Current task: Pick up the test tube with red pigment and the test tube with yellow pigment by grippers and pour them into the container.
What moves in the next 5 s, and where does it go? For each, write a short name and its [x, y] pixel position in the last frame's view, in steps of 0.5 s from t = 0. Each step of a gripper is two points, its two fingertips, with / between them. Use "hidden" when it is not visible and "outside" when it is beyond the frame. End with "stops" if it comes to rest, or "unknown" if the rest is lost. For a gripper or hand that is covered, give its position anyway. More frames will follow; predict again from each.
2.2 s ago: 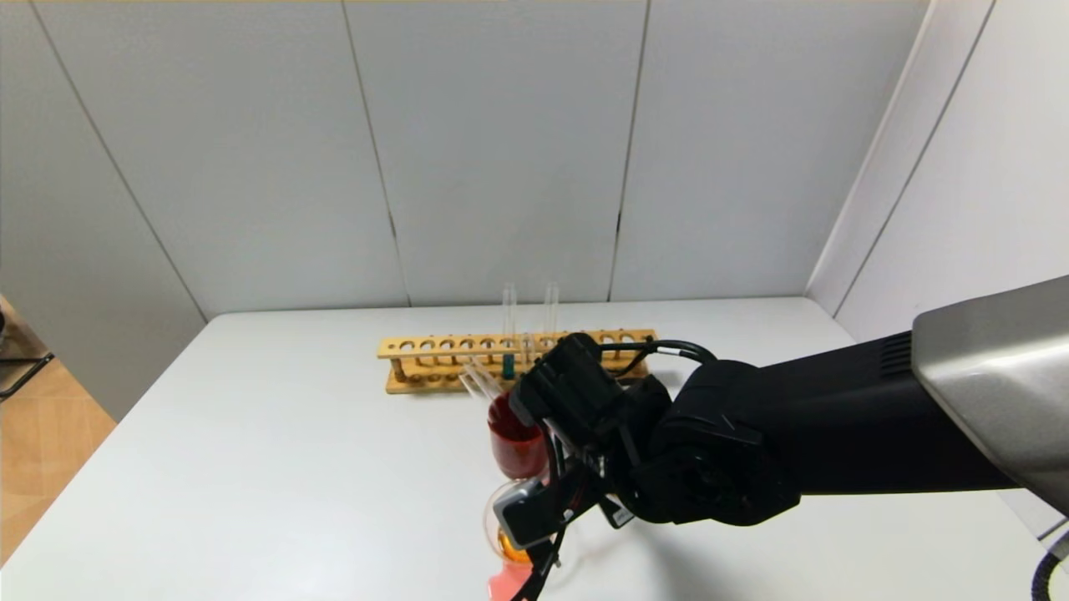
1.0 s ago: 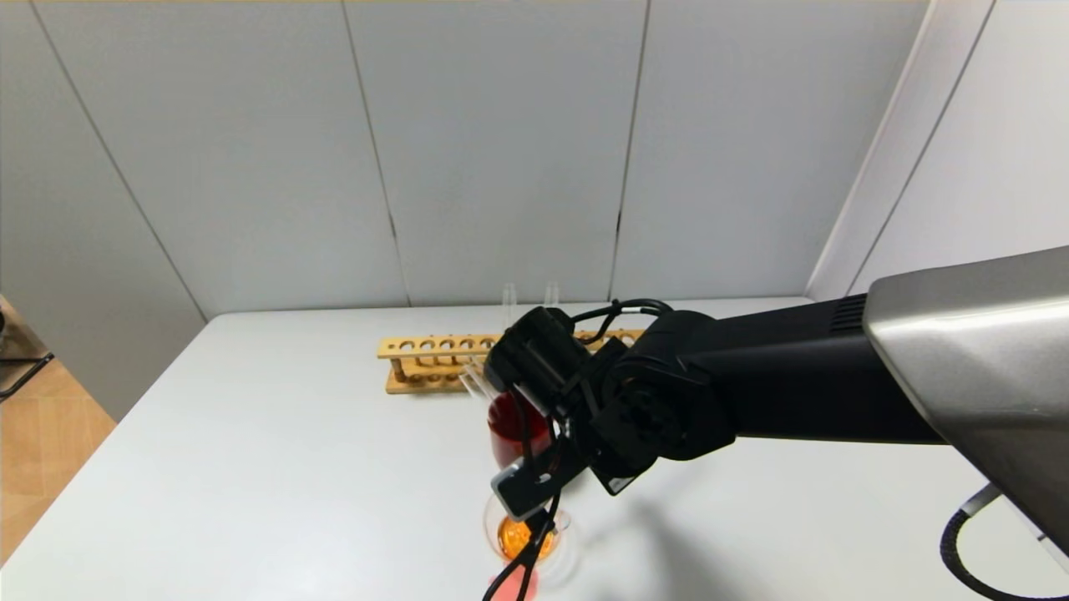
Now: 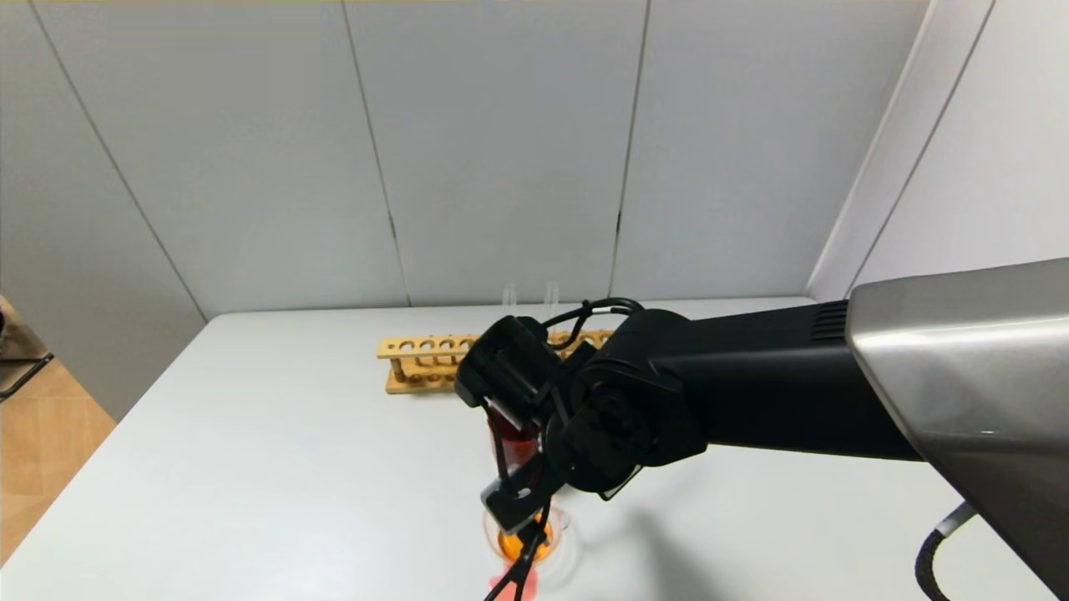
clear test tube with red pigment residue: [523, 441] [515, 444] [511, 447] [509, 451] [504, 447] [505, 379] [511, 309] [536, 271] [542, 322] [541, 354] [542, 371]
robot's right gripper: [578, 426]/[569, 414] [569, 424]/[560, 413] [571, 426]/[561, 415] [571, 424]/[561, 413] [560, 425]/[551, 413] [525, 446]/[524, 430] [490, 274]/[504, 267] [529, 254]/[543, 253] [532, 301]/[546, 301] [532, 337]/[545, 337] [532, 354]/[545, 353]

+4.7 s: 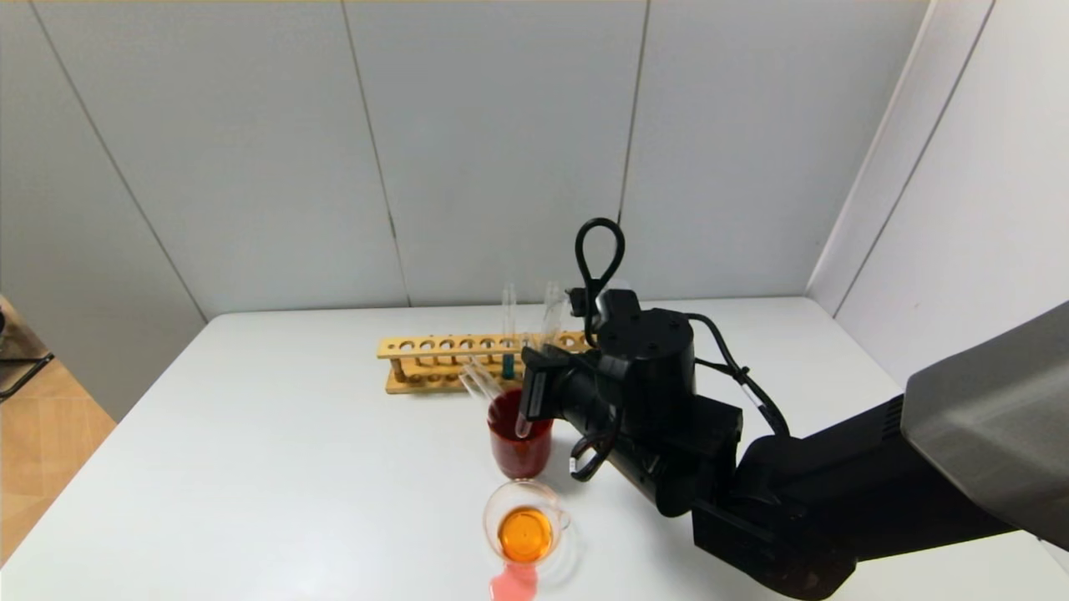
clear test tube with red pigment residue: [540, 366] [544, 375] [542, 374] [537, 383] [538, 400] stops
empty clear test tube: [529, 396] [523, 398] [520, 399] [518, 399] [506, 402] stops
robot's right gripper: [531, 346]/[544, 346] [535, 360]/[547, 359] [530, 355]/[543, 355] [523, 361]/[538, 361] [502, 361]/[560, 359] [503, 307]/[579, 311] [671, 117]/[770, 107] outside outside stops

